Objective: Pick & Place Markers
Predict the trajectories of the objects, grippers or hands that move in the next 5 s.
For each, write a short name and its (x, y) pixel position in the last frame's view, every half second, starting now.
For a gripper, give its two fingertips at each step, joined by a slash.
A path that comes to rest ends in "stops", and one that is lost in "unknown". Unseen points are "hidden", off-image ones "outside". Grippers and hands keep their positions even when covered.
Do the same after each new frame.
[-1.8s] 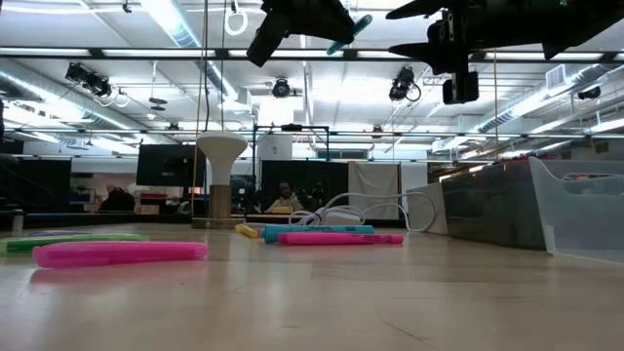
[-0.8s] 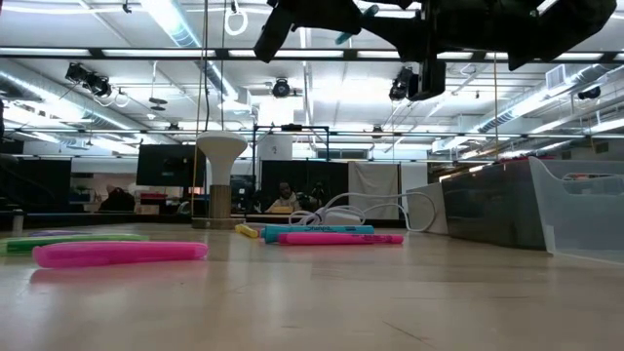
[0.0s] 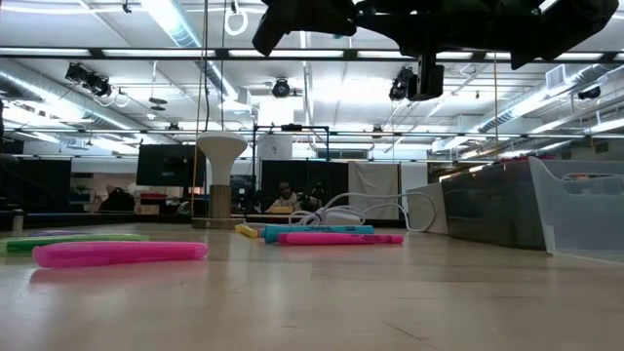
teal marker: (355, 22) (361, 29) (386, 59) (423, 80) (464, 112) (511, 126) (542, 136) (546, 154) hidden hidden hidden
robot's left gripper: (358, 15)/(354, 30) (335, 23)/(336, 38) (298, 72)/(300, 82) (293, 85)/(293, 94) (289, 91)/(288, 99) (285, 94)/(283, 102) (287, 99)/(286, 107) (287, 99)/(286, 107) (286, 102)/(285, 109) stops
robot's right gripper: (356, 10)/(356, 13) (354, 23)/(354, 26) (377, 64)/(377, 66) (422, 93)/(423, 94) (454, 109)/(455, 110) (524, 135)/(525, 136) (559, 132)/(560, 133) (561, 185)/(563, 185) (558, 211)/(562, 211) (553, 210)/(565, 212) (546, 204)/(559, 206)

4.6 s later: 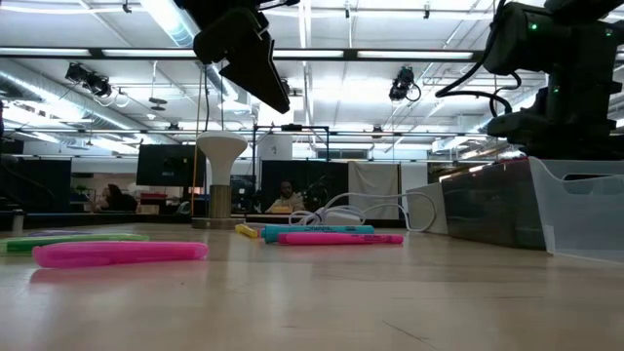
robot's left gripper: (287, 105)/(286, 111) (287, 105)/(286, 111) (285, 110)/(284, 112) (253, 128)/(252, 117) (230, 132)/(230, 113) (216, 136)/(228, 116) (187, 128)/(205, 103) (146, 184)/(167, 171) (131, 221)/(150, 211) (112, 268)/(126, 269) (126, 264)/(131, 266)
robot's right gripper: (553, 210)/(566, 212) (529, 190)/(541, 193) (435, 113)/(440, 119) (378, 16)/(380, 26) (383, 47)/(384, 55) (382, 46)/(384, 56) (381, 41)/(383, 52) outside/(381, 10) outside stops

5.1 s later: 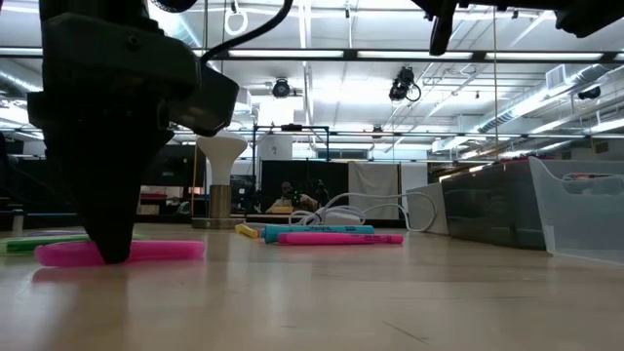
pink marker: (120, 253) (176, 137) (235, 41) hidden hidden hidden hidden hidden hidden hidden (381, 13)
robot's left gripper: (125, 263)/(128, 265) (137, 205)/(139, 203) (258, 32)/(262, 25) outside outside outside outside outside outside outside outside

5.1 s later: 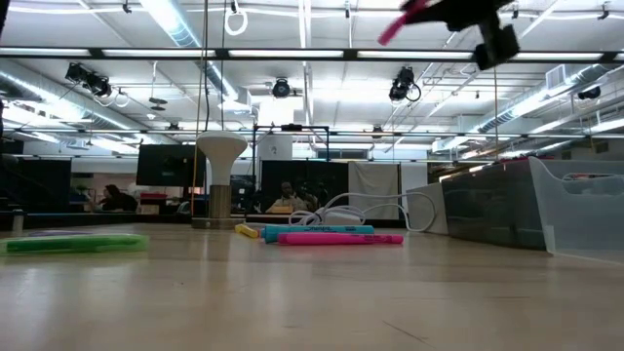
pink marker: (404, 20) (488, 70) (527, 78) (531, 106) (544, 148) hidden hidden hidden hidden hidden hidden
robot's left gripper: outside outside outside outside outside outside outside outside outside (287, 14)/outside (219, 47)/(215, 32)
robot's right gripper: (402, 13)/(403, 15) (491, 70)/(492, 71) (532, 81)/(534, 81) (531, 97)/(533, 97) (546, 154)/(548, 154) (562, 206)/(564, 206) (559, 228)/(567, 228) (540, 222)/(565, 223) (515, 154)/(535, 155) (488, 112)/(502, 116) (478, 108)/(491, 114)

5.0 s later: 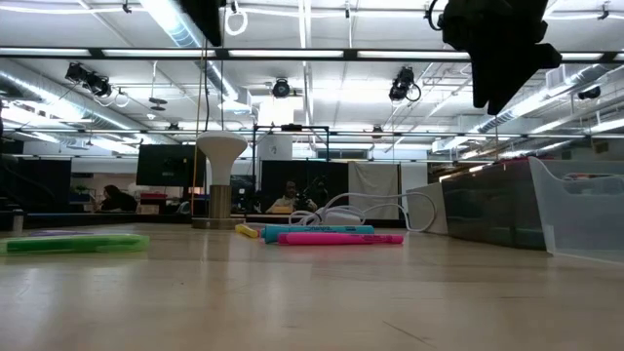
green marker: (72, 244) (72, 244) (72, 244) (72, 244) (72, 244) (72, 244) (74, 244) (108, 199) (195, 85) hidden hidden
robot's left gripper: (219, 47)/(215, 32) (136, 66)/(127, 53) (126, 62)/(116, 43) (88, 122)/(71, 106) (65, 185)/(47, 173) (72, 252)/(63, 257) (68, 259)/(61, 263) (84, 239)/(82, 239) (201, 89)/(202, 84) outside outside
robot's right gripper: (478, 108)/(491, 114) (470, 106)/(483, 112) (467, 104)/(480, 112) (464, 103)/(476, 111) (461, 102)/(473, 110) (456, 102)/(468, 109) (450, 99)/(462, 107) (438, 92)/(450, 102) (436, 91)/(448, 101) (408, 71)/(419, 85) outside/(349, 10)

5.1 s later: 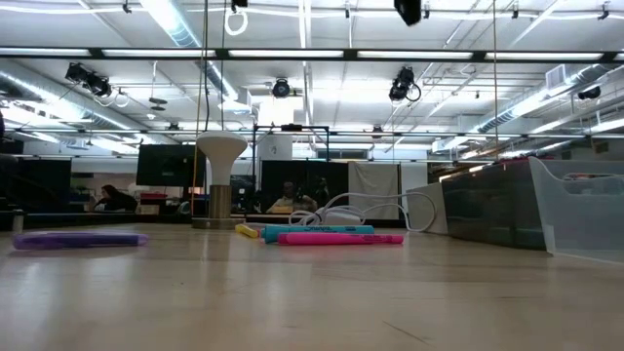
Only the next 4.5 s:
green marker: hidden hidden hidden hidden hidden hidden hidden (489, 19) (503, 47) (518, 97)
robot's right gripper: outside outside outside outside outside outside outside (462, 17)/(463, 18) (514, 85)/(516, 86) (526, 119)/(528, 120)

